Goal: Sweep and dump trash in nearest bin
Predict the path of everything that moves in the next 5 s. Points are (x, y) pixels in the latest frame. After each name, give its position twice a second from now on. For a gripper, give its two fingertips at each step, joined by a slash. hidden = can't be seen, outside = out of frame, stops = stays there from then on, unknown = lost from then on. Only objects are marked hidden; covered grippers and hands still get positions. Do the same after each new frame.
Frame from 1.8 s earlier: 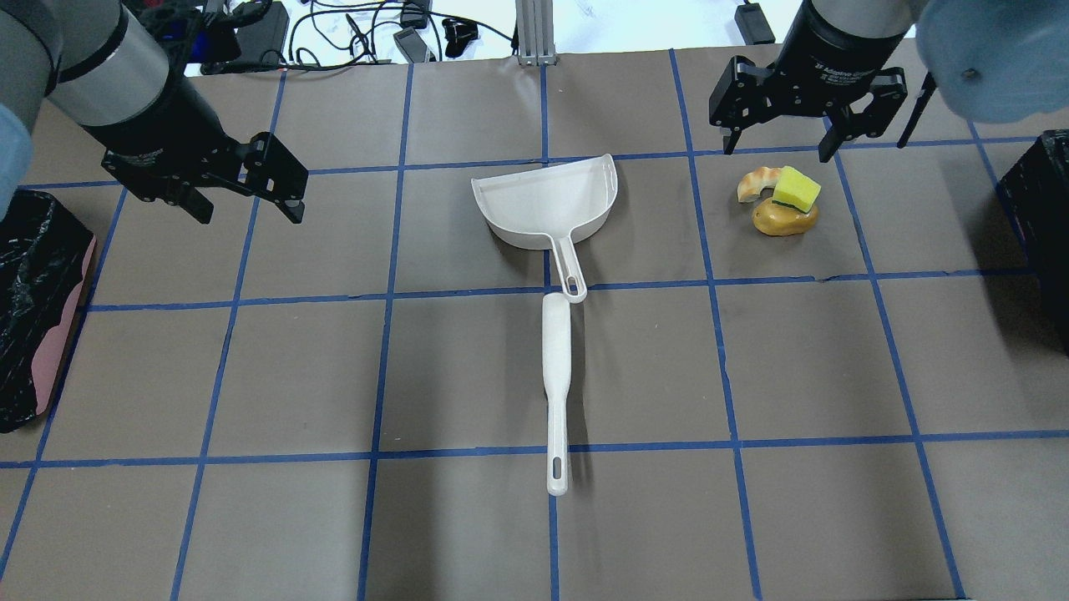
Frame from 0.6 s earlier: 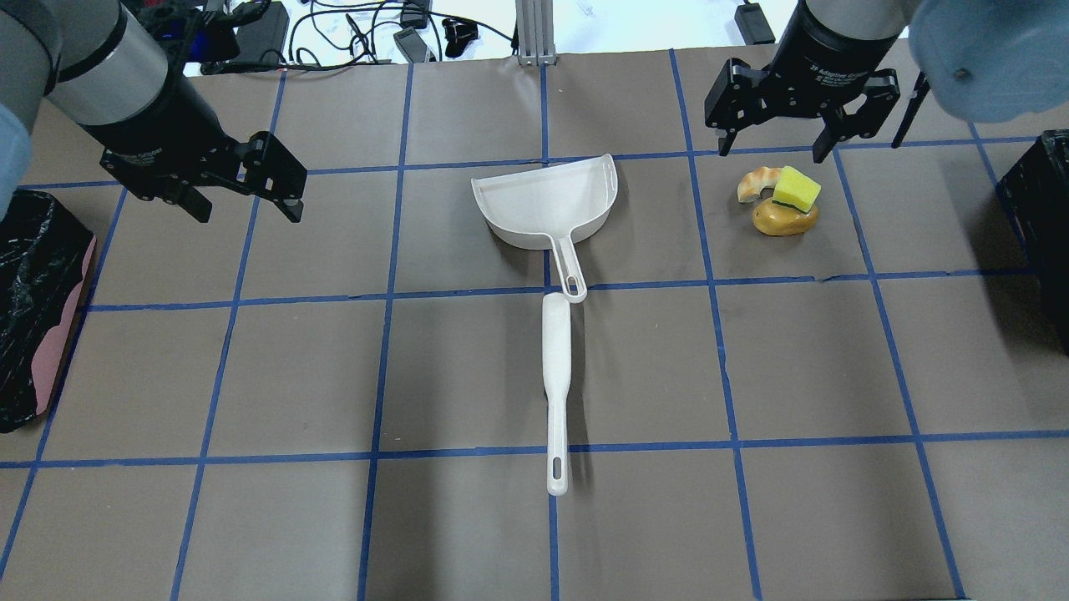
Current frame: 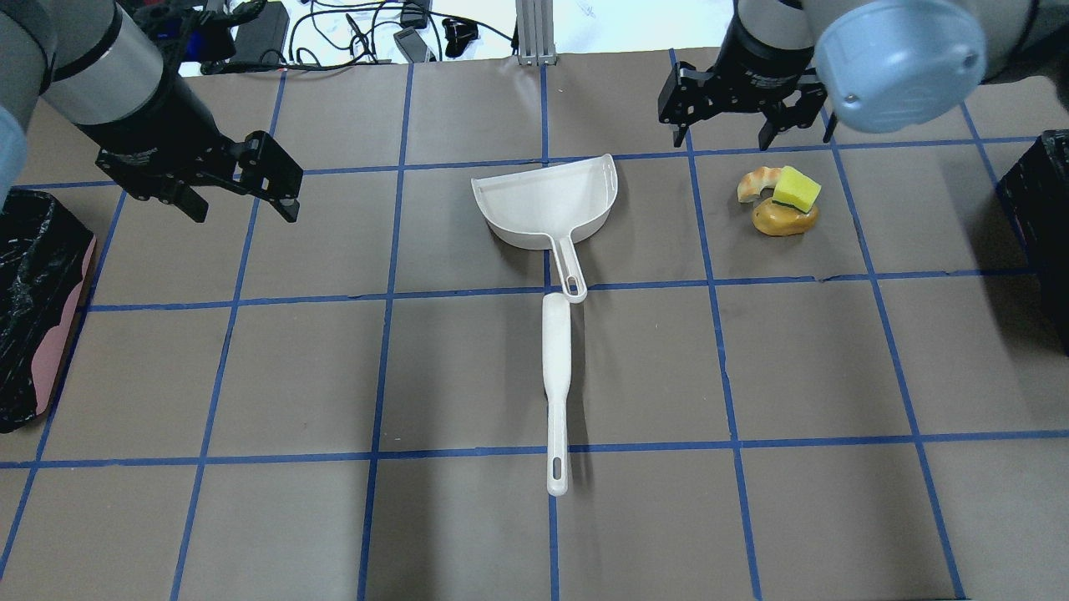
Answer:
white dustpan: (548, 210) (548, 210) (548, 210) (548, 210) (548, 210) (548, 210) (547, 210) (547, 199) (601, 140) (729, 104) (807, 115)
robot's left gripper: (207, 215)/(292, 214) (202, 220)/(286, 218) (216, 236)/(298, 235) (233, 266)/(314, 264) (274, 296)/(354, 297) (325, 329)/(406, 330) (377, 362)/(457, 363) (426, 404)/(502, 403) (457, 427)/(533, 423) (494, 436)/(567, 431) (518, 449)/(586, 449)
robot's right gripper: (676, 142)/(755, 146) (592, 166)/(659, 165) (542, 224)/(604, 216) (542, 277)/(596, 262) (549, 285)/(597, 271) (549, 284)/(595, 271) (557, 281)/(586, 273) (562, 271)/(583, 266) (638, 204)/(660, 198) (793, 161)/(815, 148) (910, 158)/(928, 141)

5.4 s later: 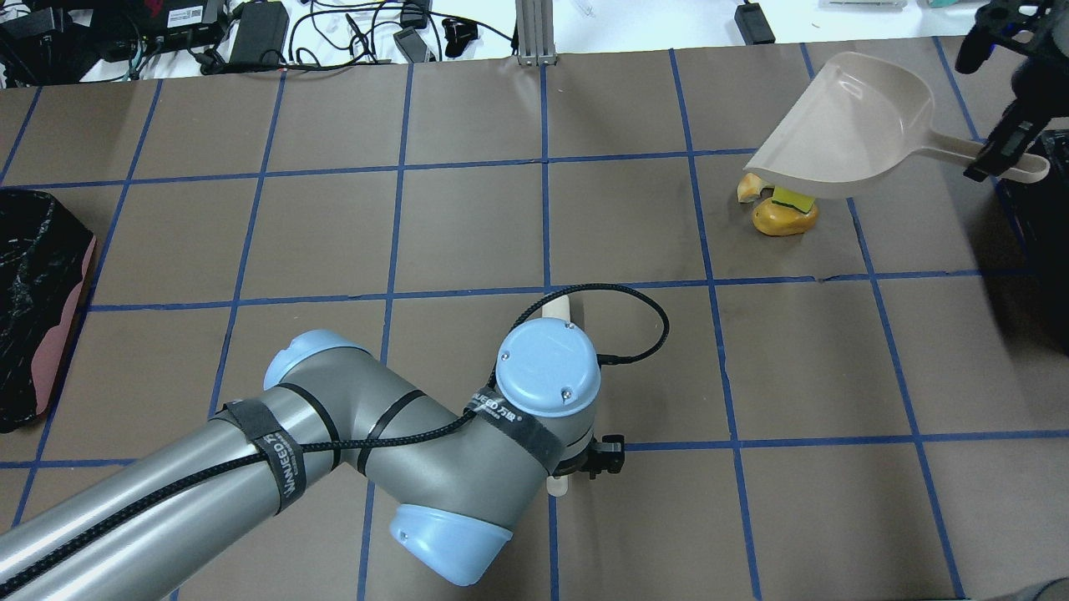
white dustpan: (864, 130) (907, 162) (941, 184) (938, 187) (924, 204) (917, 217) (912, 215) (896, 210) (883, 209) (870, 210) (865, 210)
white hand brush: (556, 384) (559, 383) (559, 371) (577, 291) (622, 216) (669, 173) (711, 162) (730, 173) (741, 185) (752, 197) (779, 199)
robot's left gripper: (527, 468)/(590, 471) (538, 474)/(582, 477) (547, 461)/(568, 461) (569, 380)/(591, 378) (615, 304)/(636, 299) (663, 253)/(682, 249) (701, 243)/(720, 239) (724, 254)/(743, 250) (734, 267)/(753, 263) (759, 276)/(778, 271) (800, 270)/(820, 264)
robot's right gripper: (977, 175)/(988, 157) (1039, 200)/(1040, 180) outside outside/(1067, 171) (1059, 197)/(1055, 177) (1051, 205)/(1045, 185) (1044, 197)/(1037, 178) (1025, 188)/(1017, 169) (997, 186)/(989, 168) (985, 195)/(978, 176) (984, 196)/(977, 178)

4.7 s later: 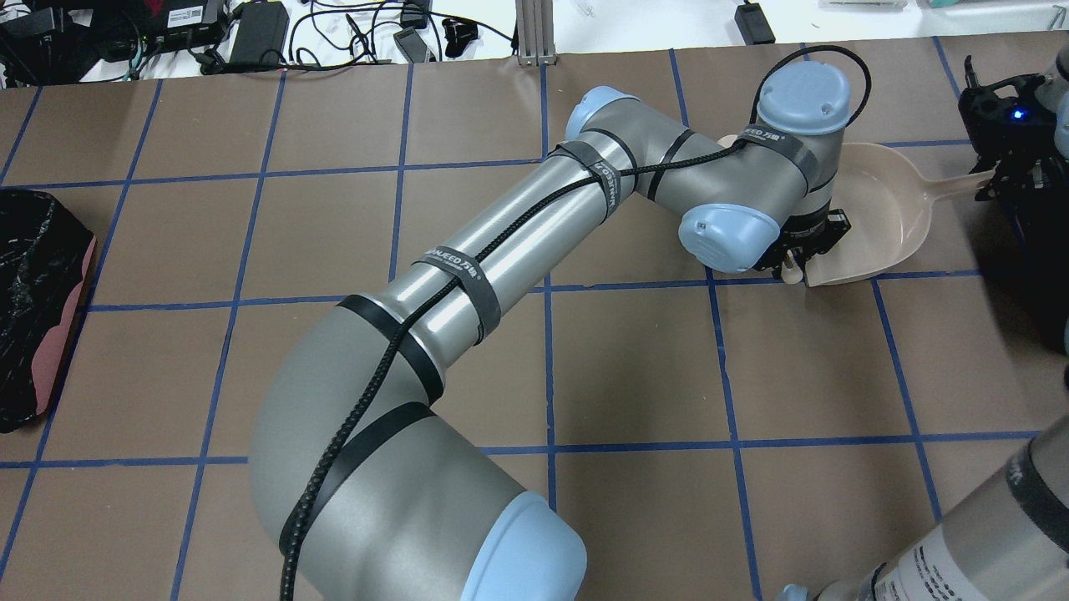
white dustpan: (865, 210) (865, 210) (865, 210) (860, 212) (858, 212) (853, 215) (849, 218) (852, 214) (856, 209) (867, 195) (901, 151)
white hand brush: (757, 202) (796, 196) (830, 196) (809, 182) (756, 163) (752, 168) (749, 173) (732, 153) (713, 131) (665, 118) (592, 202)
yellow sponge block: hidden hidden hidden hidden (860, 216) (856, 218) (852, 220) (855, 216) (860, 211) (870, 200) (912, 169)
golden-brown bread roll: hidden hidden hidden hidden (846, 236) (843, 239) (839, 242) (842, 237) (845, 232) (855, 220) (895, 184)
small croissant: hidden hidden hidden hidden (801, 177) (799, 180) (797, 183) (805, 182) (814, 181) (830, 169) (875, 131)
robot's left gripper: (776, 274)/(795, 268) (819, 269)/(839, 262) (855, 269)/(876, 262) (812, 260)/(834, 255) (749, 244)/(768, 241) (742, 241)/(760, 238) (757, 245)/(775, 241) (806, 257)/(825, 251) (775, 235)/(795, 230) (659, 212)/(679, 209) (582, 307)/(603, 307)
robot's right gripper: (984, 195)/(977, 177) (983, 196)/(977, 178) (982, 198)/(975, 180) (978, 199)/(972, 181) (976, 201)/(969, 183) (970, 202)/(963, 184) (964, 202)/(957, 184) (964, 202)/(957, 184) (967, 201)/(959, 183) (986, 200)/(980, 181) (993, 191)/(992, 172)

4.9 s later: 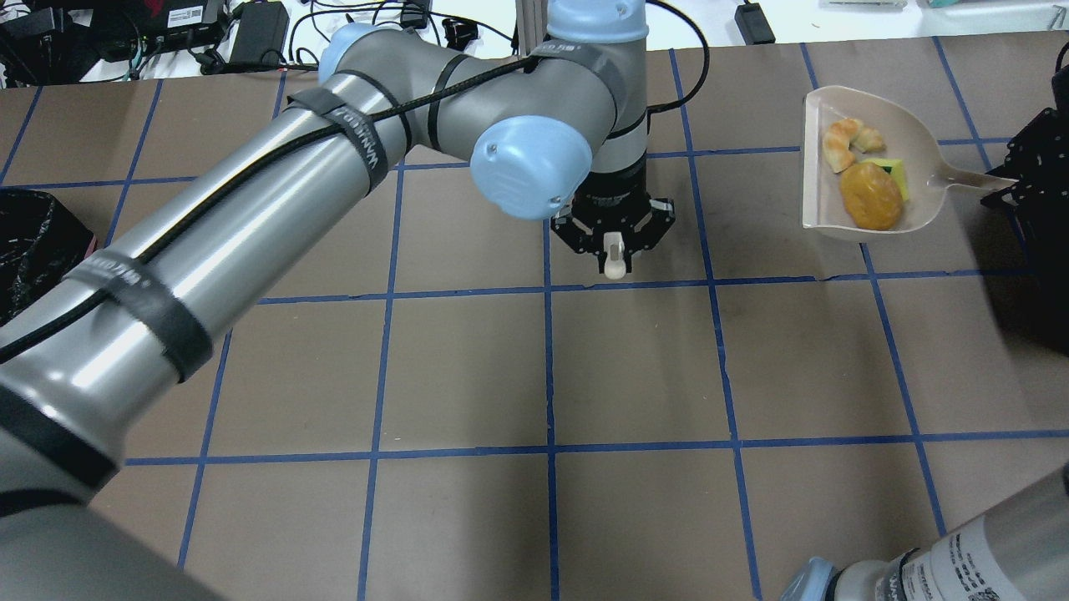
white dustpan: (879, 164) (955, 121) (1035, 137) (1063, 165) hidden hidden hidden hidden hidden hidden hidden
white hand brush: (608, 164) (552, 296) (546, 356) (546, 369) (543, 368) (544, 375) (545, 383) stops
yellow sponge block: (885, 180) (977, 141) hidden hidden hidden hidden hidden hidden hidden hidden hidden
golden-brown bread roll: (870, 195) (956, 156) (1046, 169) hidden hidden hidden hidden hidden hidden hidden hidden
small croissant: (850, 142) (937, 103) (1030, 116) hidden hidden hidden hidden hidden hidden hidden hidden
robot's left gripper: (605, 267)/(626, 266) (538, 397)/(561, 397) (528, 451)/(550, 451) (528, 458)/(550, 460) (521, 454)/(543, 456) (517, 464)/(539, 467) (518, 466)/(539, 469) (509, 458)/(552, 463) (503, 360)/(578, 366) (384, 225)/(464, 224) (271, 185)/(351, 178)
robot's right gripper: (988, 200)/(986, 181) outside/(1067, 147) outside outside outside outside outside outside outside outside outside

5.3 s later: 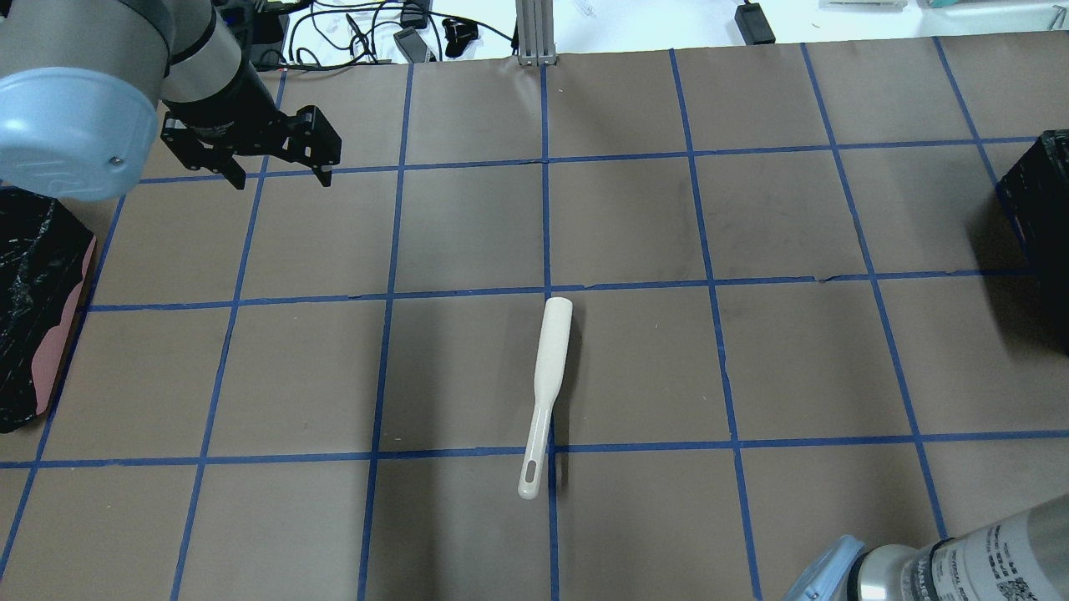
white dustpan: hidden (1025, 82) (882, 58) (722, 56) (616, 95) (558, 141) (539, 179) (535, 205) stops
robot's left gripper: (245, 182)/(325, 179) (247, 192)/(326, 188) (252, 202)/(331, 197) (254, 208)/(334, 204) (253, 212)/(333, 208) (252, 211)/(331, 208) (254, 211)/(333, 208) (261, 211)/(339, 207) (272, 212)/(349, 207) (267, 207)/(344, 208) (261, 215)/(339, 218)
robot's right gripper: outside outside (999, 86)/(1010, 65) (791, 103)/(810, 88) (649, 152)/(671, 145) (553, 210)/(576, 207) (529, 244)/(551, 241) (541, 275)/(563, 272) (541, 279)/(563, 276) (540, 275)/(562, 272) (530, 264)/(572, 259)

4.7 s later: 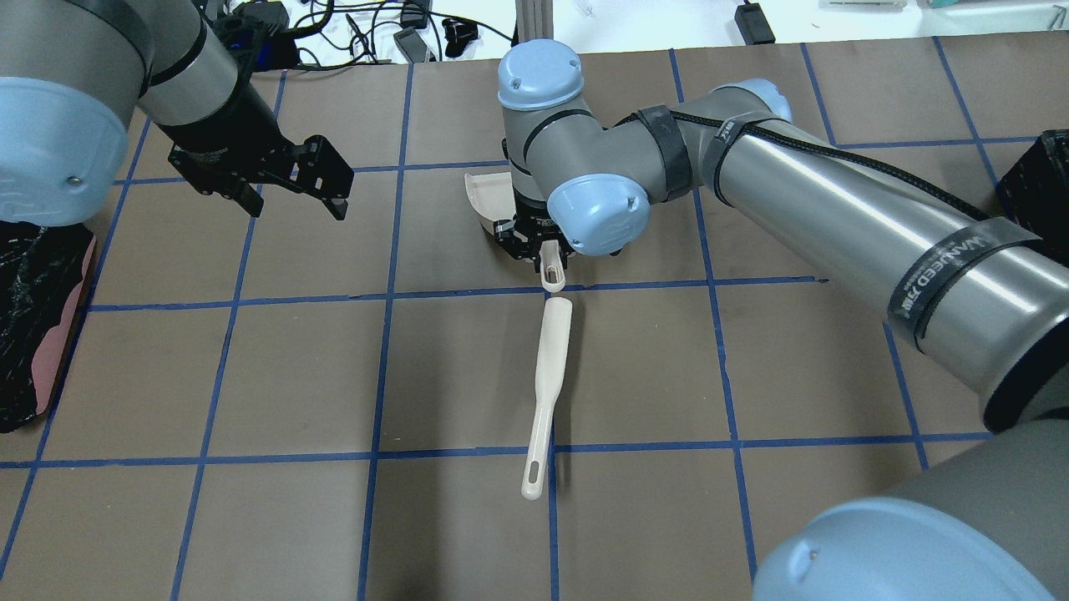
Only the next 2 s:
robot's right gripper: (540, 271)/(563, 268) (524, 259)/(577, 253) (544, 222)/(609, 217) (629, 178)/(699, 170) (694, 171)/(772, 159)

